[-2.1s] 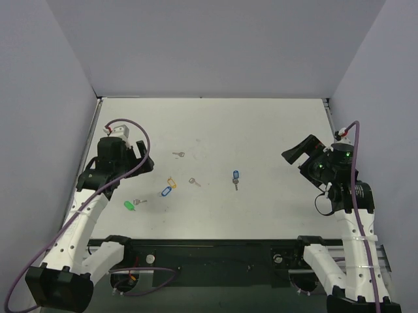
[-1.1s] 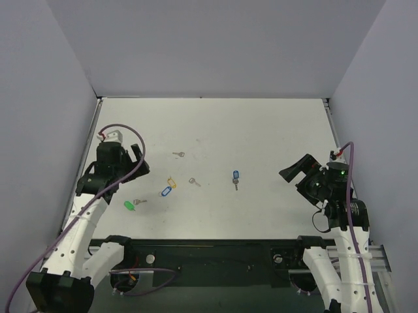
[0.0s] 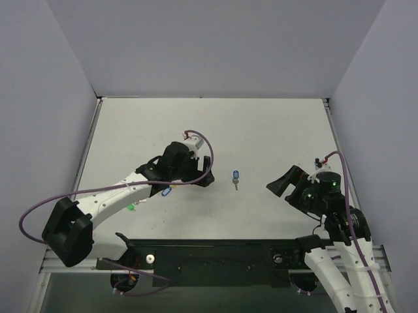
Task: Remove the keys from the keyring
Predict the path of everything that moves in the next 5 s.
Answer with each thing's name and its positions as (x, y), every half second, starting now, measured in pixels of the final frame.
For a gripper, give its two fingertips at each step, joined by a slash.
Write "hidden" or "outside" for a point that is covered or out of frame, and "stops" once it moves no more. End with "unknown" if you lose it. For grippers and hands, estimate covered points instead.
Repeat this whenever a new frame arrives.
keyring with silver keys and blue tag: (236, 179) (236, 179) (236, 179) (236, 179) (237, 180) (237, 180) (237, 180) (236, 181) (248, 175) stops
robot's left gripper: (195, 174)/(214, 179) (226, 171)/(240, 179) (229, 171)/(241, 180) (232, 174)/(238, 179) (237, 176)/(237, 176) (233, 173)/(241, 179) (238, 175)/(240, 176) (239, 175)/(239, 175) (252, 165)/(252, 165) (254, 166)/(254, 166) (250, 164)/(250, 164)
robot's right gripper: (268, 185)/(284, 195) (269, 193)/(284, 203) (269, 193)/(284, 203) (269, 193)/(284, 203) (269, 192)/(284, 203) (269, 192)/(284, 203) (269, 192)/(284, 203) (270, 189)/(285, 199) (270, 173)/(279, 184) (282, 149)/(280, 156) (286, 135)/(274, 137)

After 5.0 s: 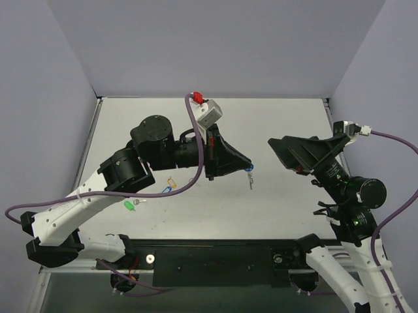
keyring with silver keys and blue tag: (250, 173) (242, 166) (229, 162) (226, 163) (223, 164) (220, 164) (218, 164) (218, 171) (218, 183) (220, 203) (217, 210)
robot's left gripper: (250, 163)/(250, 163) (243, 158)/(243, 158) (229, 155)/(229, 155) (223, 153)/(223, 153) (220, 155)/(220, 155) (215, 153)/(215, 153) (211, 152)/(211, 152) (205, 154)/(206, 158) (173, 159)/(176, 179) (192, 184)/(194, 201) (204, 194)/(205, 207)
robot's right gripper: (283, 135)/(271, 137) (244, 153)/(235, 153) (230, 167)/(216, 164) (230, 172)/(217, 167) (233, 171)/(221, 167) (225, 173)/(219, 171) (222, 172)/(220, 171) (216, 174)/(216, 174) (218, 187)/(218, 187) (220, 209)/(220, 209) (219, 211)/(219, 211)

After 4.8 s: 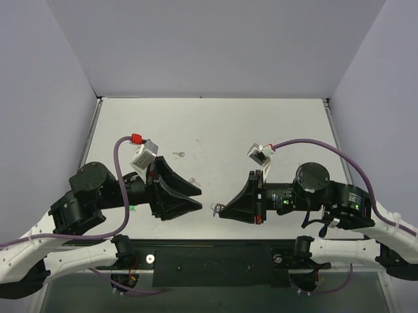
keyring with silver keys and blue tag: (217, 209) (216, 210) (216, 210) (216, 210) (215, 210) (213, 207) (212, 207) (211, 207) (211, 210) (210, 215) (208, 216)
robot's left gripper: (202, 191)/(203, 204) (207, 196)/(208, 207) (210, 198)/(210, 207) (212, 202)/(212, 204) (211, 204)/(211, 204) (208, 202)/(208, 202) (208, 201)/(208, 201) (209, 200)/(209, 200) (201, 194)/(202, 207) (210, 201)/(208, 216) (208, 208)/(207, 213)
robot's right gripper: (219, 212)/(219, 212) (217, 212)/(217, 212) (217, 212)/(217, 212) (216, 212)/(216, 212) (216, 213)/(216, 213) (214, 210)/(214, 210) (213, 210)/(213, 210) (211, 210)/(211, 210) (211, 212)/(211, 212) (209, 219)/(209, 219) (209, 219)/(209, 219)

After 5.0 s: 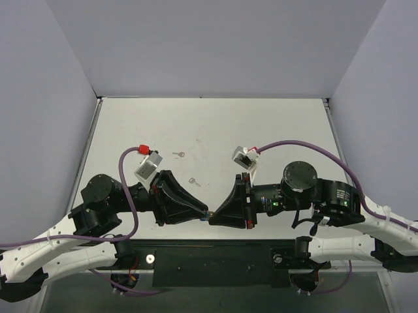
keyring with silver keys and blue tag: (208, 216) (208, 207) (211, 201) (213, 206) (212, 222) (211, 227) (211, 226) (210, 226) (211, 215) (213, 211) (212, 210)
robot's left gripper: (208, 208)/(207, 213) (208, 199)/(208, 203) (209, 193)/(210, 196) (199, 188)/(201, 205) (207, 202)/(202, 221) (212, 211)/(204, 227) (215, 213)/(206, 229) (211, 220)/(208, 224) (209, 213)/(209, 213) (211, 210)/(211, 210) (214, 221)/(214, 221)
robot's right gripper: (209, 219)/(209, 219) (209, 209)/(209, 209) (212, 202)/(212, 202) (213, 206)/(213, 206) (215, 226)/(215, 226) (213, 230)/(213, 230) (212, 229)/(212, 229) (211, 226)/(211, 226) (211, 217)/(211, 217) (213, 214)/(213, 214) (217, 223)/(217, 223)

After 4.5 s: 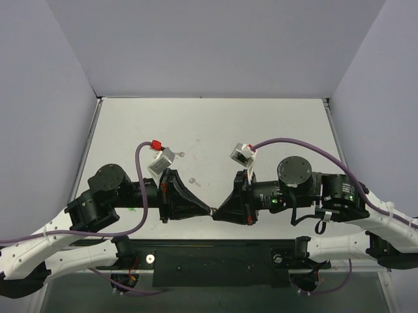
keyring with silver keys and blue tag: (213, 211) (212, 209) (212, 203) (218, 180) (220, 180) (220, 186) (221, 190) (232, 176) (233, 174) (229, 176) (225, 178)
robot's left gripper: (211, 210)/(211, 210) (214, 221)/(214, 221) (209, 200)/(209, 200) (215, 179)/(215, 179) (216, 178)/(216, 178) (219, 187)/(219, 187) (221, 189)/(223, 195) (213, 179)/(212, 191) (223, 177)/(221, 187) (223, 175)/(222, 181) (224, 178)/(224, 178)
robot's right gripper: (213, 215)/(213, 215) (216, 224)/(217, 222) (225, 194)/(235, 182) (217, 179)/(222, 175) (216, 176)/(216, 176) (220, 182)/(220, 182) (223, 186)/(223, 186) (230, 175)/(230, 175) (230, 172)/(230, 172) (226, 173)/(226, 173) (225, 174)/(225, 174)

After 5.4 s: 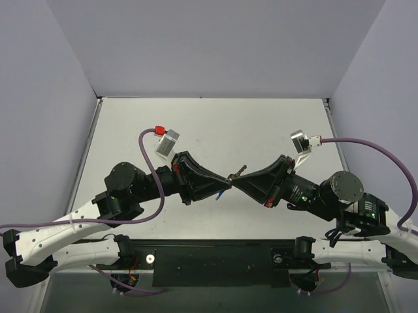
keyring with silver keys and blue tag: (230, 181) (227, 190) (223, 190) (224, 187) (227, 185) (228, 183) (232, 180) (233, 179) (226, 191) (219, 206) hidden
robot's left gripper: (231, 184)/(231, 184) (234, 196)/(234, 196) (228, 197)/(228, 197) (226, 189)/(227, 200) (222, 182)/(222, 199) (218, 175)/(219, 187) (227, 178)/(228, 182) (232, 179)/(232, 179) (229, 191)/(229, 191) (222, 207)/(222, 207) (219, 205)/(219, 213)
robot's right gripper: (230, 178)/(230, 178) (228, 185)/(228, 185) (223, 187)/(223, 187) (224, 181)/(224, 181) (227, 179)/(227, 179) (227, 179)/(227, 179) (229, 178)/(229, 178) (231, 177)/(231, 177) (225, 190)/(225, 190) (217, 206)/(217, 206) (213, 207)/(213, 207)

